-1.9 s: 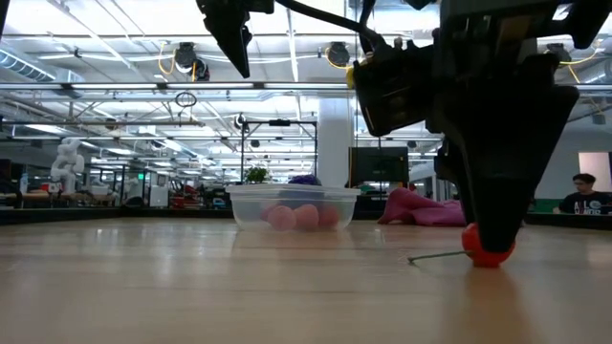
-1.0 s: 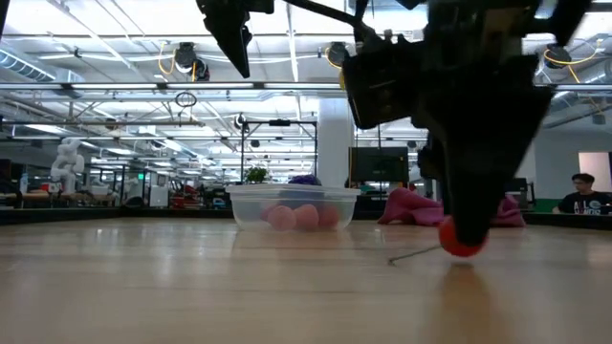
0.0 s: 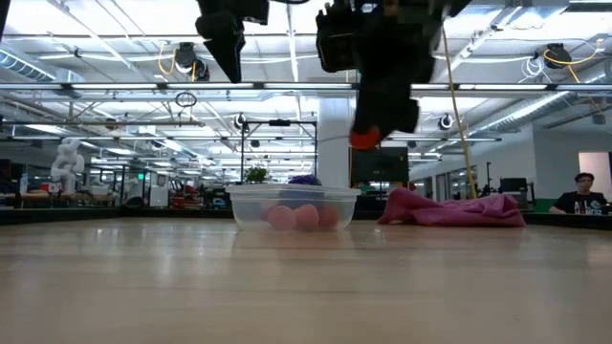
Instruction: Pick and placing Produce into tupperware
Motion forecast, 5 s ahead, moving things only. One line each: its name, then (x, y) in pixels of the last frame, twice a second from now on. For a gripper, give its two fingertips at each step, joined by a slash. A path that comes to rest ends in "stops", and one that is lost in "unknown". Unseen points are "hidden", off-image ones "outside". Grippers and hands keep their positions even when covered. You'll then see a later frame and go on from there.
red cherry with stem: (364, 137) (342, 143) (319, 150) (335, 165) (337, 175) (336, 175) (339, 184) (339, 186) (337, 198) (333, 212) (333, 215)
robot's left gripper: (240, 83)/(237, 83) (224, 83)/(224, 85) (229, 81)/(230, 83) (229, 81)/(231, 83) (230, 81)/(231, 83) (230, 81)/(231, 83) (230, 81)/(231, 83) (234, 80)/(236, 81) (235, 80)/(236, 81) (234, 80)/(235, 81) (235, 45)/(234, 33)
robot's right gripper: (362, 137)/(365, 152) (313, 122)/(317, 131) (311, 146)/(315, 153) (327, 164)/(332, 170) (330, 173)/(335, 180) (328, 173)/(333, 179) (334, 180)/(339, 186) (334, 184)/(337, 189) (329, 181)/(334, 188) (306, 148)/(310, 157) (344, 16)/(344, 34)

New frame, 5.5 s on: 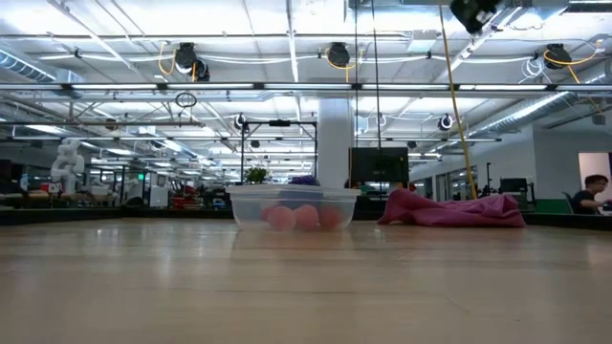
robot's left gripper: outside (155, 56)/(138, 19) (193, 99)/(188, 79) (182, 78)/(172, 55) (171, 76)/(161, 52) (184, 89)/(175, 67) (181, 116)/(176, 100) (162, 99)/(149, 75) (159, 94)/(151, 76) (151, 80)/(131, 55) (151, 81)/(132, 56)
robot's right gripper: outside outside/(473, 4) (447, 33)/(432, 54) outside/(466, 10) (495, 21)/(471, 44) (499, 26)/(474, 49) (499, 27)/(475, 50) (499, 27)/(474, 49) (498, 49)/(474, 68) (497, 39)/(474, 60) (503, 30)/(479, 51)

